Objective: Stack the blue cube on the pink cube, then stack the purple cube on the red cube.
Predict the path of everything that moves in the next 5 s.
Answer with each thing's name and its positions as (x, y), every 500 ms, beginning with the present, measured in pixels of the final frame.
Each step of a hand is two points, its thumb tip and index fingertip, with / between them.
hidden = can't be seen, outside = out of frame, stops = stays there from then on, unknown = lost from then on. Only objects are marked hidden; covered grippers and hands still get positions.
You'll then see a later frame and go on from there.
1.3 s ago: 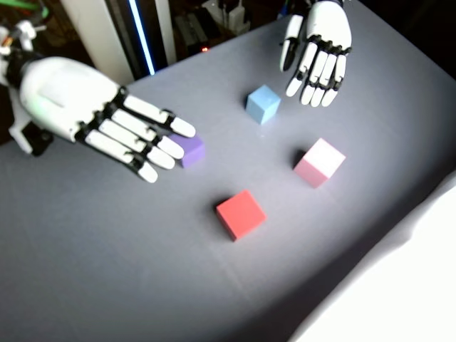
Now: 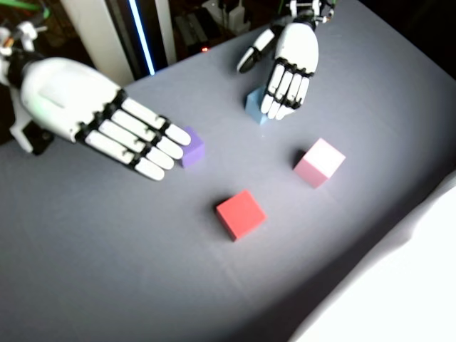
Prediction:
blue cube: (263, 104) (259, 100) (286, 98) (320, 115) (330, 135) (329, 145) (327, 147) stops
left robot hand: (130, 120)/(187, 140) (130, 120)/(187, 140) (130, 120)/(187, 141) (131, 120)/(189, 140) (131, 124)/(187, 144) (131, 125)/(186, 146) (132, 125)/(188, 146) (133, 125)/(188, 145) (135, 126)/(191, 145) (150, 130)/(204, 145) (165, 134)/(217, 145)
right robot hand: (240, 70)/(264, 110) (249, 88)/(257, 116) (275, 85)/(289, 113) (307, 100)/(327, 136) (316, 122)/(336, 156) (315, 133)/(334, 167) (314, 135)/(332, 168) (309, 129)/(343, 163) (301, 115)/(356, 148) (308, 85)/(357, 103) (314, 56)/(358, 58)

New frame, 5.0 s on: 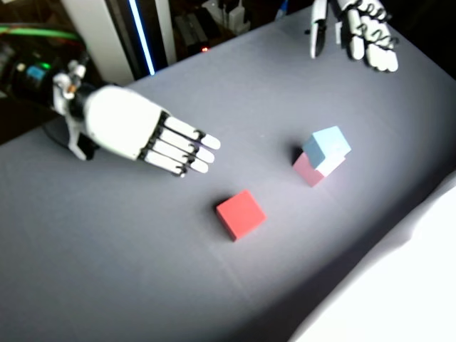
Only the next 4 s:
left robot hand: (165, 134)/(217, 145) (177, 139)/(211, 155) (195, 149)/(227, 166) (221, 172)/(255, 192) (244, 192)/(280, 215) (247, 186)/(293, 215) (250, 179)/(305, 215) (226, 147)/(277, 181) (208, 123)/(254, 155)
right robot hand: (314, 56)/(358, 58) (311, 54)/(353, 56) (312, 53)/(354, 55) (310, 55)/(351, 60) (308, 57)/(347, 65) (306, 57)/(346, 66) (305, 58)/(344, 67) (305, 56)/(348, 62) (304, 55)/(351, 59)

